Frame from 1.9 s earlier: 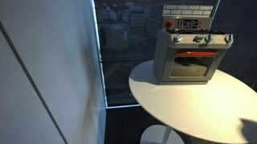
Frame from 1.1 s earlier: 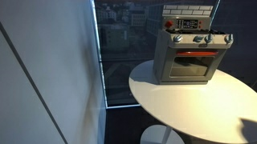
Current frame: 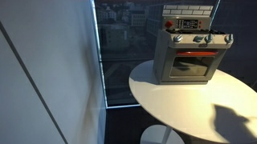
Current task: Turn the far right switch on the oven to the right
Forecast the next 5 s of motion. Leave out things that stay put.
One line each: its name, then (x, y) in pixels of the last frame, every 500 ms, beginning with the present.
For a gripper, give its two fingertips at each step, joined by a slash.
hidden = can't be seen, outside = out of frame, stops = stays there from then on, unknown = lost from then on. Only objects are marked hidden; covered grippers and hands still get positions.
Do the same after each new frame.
black robot gripper: outside outside outside outside outside (251, 28)/(255, 32) (246, 30)/(255, 33) (237, 32)/(254, 35) (230, 32)/(245, 34) (229, 34)/(240, 35) (227, 35)/(235, 37)

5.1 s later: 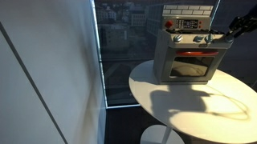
black robot gripper: (226, 35)/(235, 37) (228, 37)/(232, 37) (228, 37)/(231, 38) (228, 37)/(231, 38) (228, 37)/(231, 38) (228, 37)/(230, 39) (228, 38)/(229, 39) (227, 38)/(229, 39) (232, 31)/(236, 36) (239, 21)/(247, 31) (244, 14)/(255, 27)

